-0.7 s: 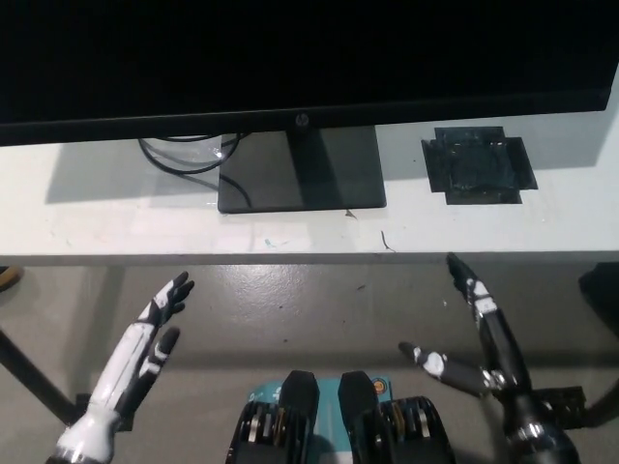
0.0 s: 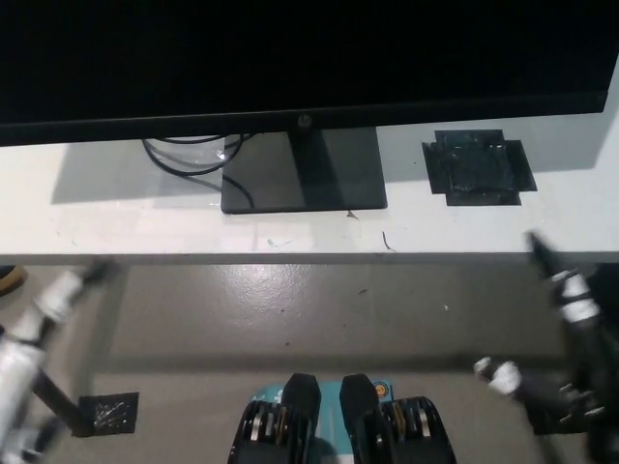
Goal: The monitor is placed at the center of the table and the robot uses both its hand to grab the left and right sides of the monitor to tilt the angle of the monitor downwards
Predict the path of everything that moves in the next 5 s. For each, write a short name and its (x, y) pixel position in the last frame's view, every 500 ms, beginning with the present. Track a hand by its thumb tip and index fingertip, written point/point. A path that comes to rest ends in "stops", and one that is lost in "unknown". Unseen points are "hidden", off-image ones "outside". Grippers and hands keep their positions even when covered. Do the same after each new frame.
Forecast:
black HP monitor: (300, 66) (300, 66) (300, 66) (300, 66) (296, 66) (293, 66) (290, 66) (285, 66) (286, 66) stops
left robot hand: (52, 425)/(106, 265) outside outside outside (4, 130)/(0, 82) outside outside outside outside (9, 105)/(0, 63) (12, 109)/(0, 65)
right robot hand: (478, 365)/(531, 235) (583, 225)/(604, 136) outside (602, 83)/(617, 29) (595, 73)/(617, 25) (607, 63)/(617, 19) (611, 56)/(617, 13) (589, 63)/(610, 19) (575, 80)/(610, 31) (585, 79)/(617, 34) (573, 99)/(608, 49)

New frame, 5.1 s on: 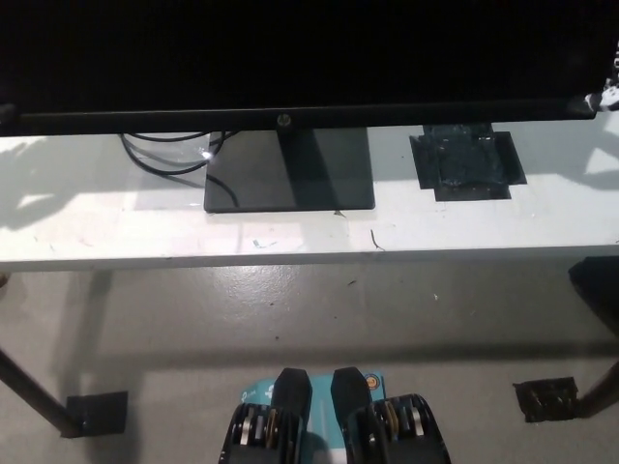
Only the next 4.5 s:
black HP monitor: (290, 68) (292, 68) (297, 65) (297, 61) (298, 59) (297, 56) (301, 57) stops
left robot hand: (13, 110)/(0, 66) (15, 104)/(0, 66) (39, 112)/(0, 66) (35, 118)/(0, 68) (30, 119)/(0, 70) (27, 113)/(0, 68) (71, 186)/(39, 128) (95, 277)/(63, 223) (173, 345)/(164, 266) (202, 357)/(190, 297)
right robot hand: (571, 104)/(605, 53) (559, 126)/(600, 63) (554, 118)/(595, 58) (549, 110)/(595, 50) (562, 105)/(598, 46) (564, 99)/(598, 41) (544, 178)/(594, 99) (543, 290)/(580, 197) (431, 344)/(481, 231) (396, 354)/(444, 260)

